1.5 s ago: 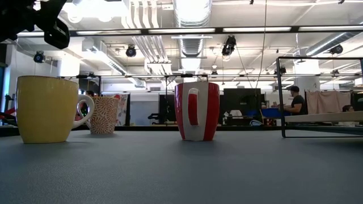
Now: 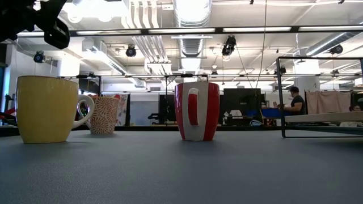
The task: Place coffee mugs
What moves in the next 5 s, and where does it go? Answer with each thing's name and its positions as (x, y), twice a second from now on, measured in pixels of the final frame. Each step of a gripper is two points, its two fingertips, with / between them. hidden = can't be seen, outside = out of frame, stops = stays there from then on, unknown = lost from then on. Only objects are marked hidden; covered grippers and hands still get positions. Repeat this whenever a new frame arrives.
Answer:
red and white striped mug: (197, 111) (197, 111) (197, 111) (197, 111) (198, 111) (208, 106) (262, 84) (326, 61) hidden hidden hidden
robot's right gripper: outside outside (232, 9)/(232, 17) (215, 62)/(214, 64) (210, 83)/(208, 83) (208, 92)/(208, 92) (244, 56)/(244, 56) outside outside outside outside

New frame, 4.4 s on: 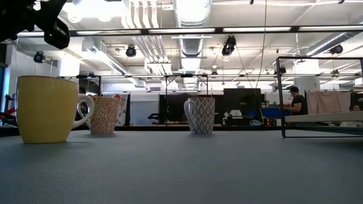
robot's left gripper: outside outside outside outside outside outside outside (81, 8)/(78, 3) (78, 1)/outside (100, 20)/(100, 15) (85, 37)/(85, 35)

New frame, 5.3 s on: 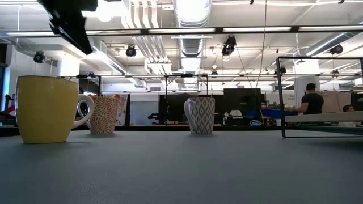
red floral patterned mug: (102, 115) (102, 115) (106, 113) (110, 111) (123, 108) (168, 102) (190, 105) (192, 111) stops
robot's left gripper: (91, 56)/(92, 55) (106, 84)/(108, 84) (105, 97)/(107, 99) (108, 112)/(109, 112) (134, 93)/(134, 93) (189, 72)/(189, 71) (203, 97)/(203, 97) (195, 86)/(198, 84) (161, 56)/(163, 54) (64, 69)/(67, 69) (49, 94)/(54, 94)
robot's right gripper: outside outside outside outside outside outside outside outside outside/(285, 2) (290, 7)/(289, 11) (290, 11)/(289, 14)

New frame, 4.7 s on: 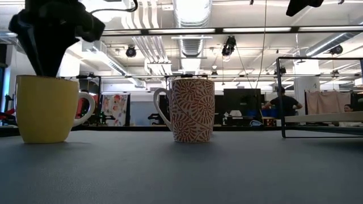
yellow mug: (49, 109) (47, 108) (52, 108) (53, 109) (70, 107) (123, 101) (157, 101) (179, 102) (200, 102) stops
robot's left gripper: (45, 83)/(50, 83) (48, 90)/(53, 90) (65, 72)/(69, 71) (51, 92)/(56, 92) (84, 86)/(84, 86) (138, 79)/(138, 78) (179, 72)/(179, 72) (215, 70)/(215, 70) (211, 65)/(216, 62) (178, 36)/(186, 30) (127, 1)/outside
robot's right gripper: (291, 11)/(290, 15) (290, 10)/(289, 14) (289, 9)/(288, 13) (289, 9)/(288, 13) (288, 10)/(288, 14) (289, 11)/(288, 15) (290, 12)/(289, 16) (290, 12)/(290, 16) (290, 13)/(290, 17) (291, 13)/(291, 17) (294, 20)/(293, 23)

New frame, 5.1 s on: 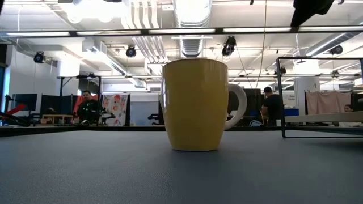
green geometric patterned mug: hidden hidden hidden hidden (91, 103) (119, 108) (133, 109) (139, 110) stops
robot's left gripper: outside outside outside outside (77, 106)/(77, 106) (115, 109)/(115, 109) (128, 108)/(129, 108) (126, 103)/(130, 101) (132, 90)/(137, 89) (141, 51)/(144, 48) (145, 22)/(148, 19)
robot's right gripper: (295, 23)/(294, 26) (304, 51)/(303, 53) (297, 58)/(297, 59) (292, 59)/(292, 61) (289, 58)/(290, 60) (288, 58)/(288, 59) (286, 58)/(286, 60) (276, 63)/(278, 64) (263, 65)/(264, 66) (224, 56)/(225, 59) (213, 81)/(216, 84)

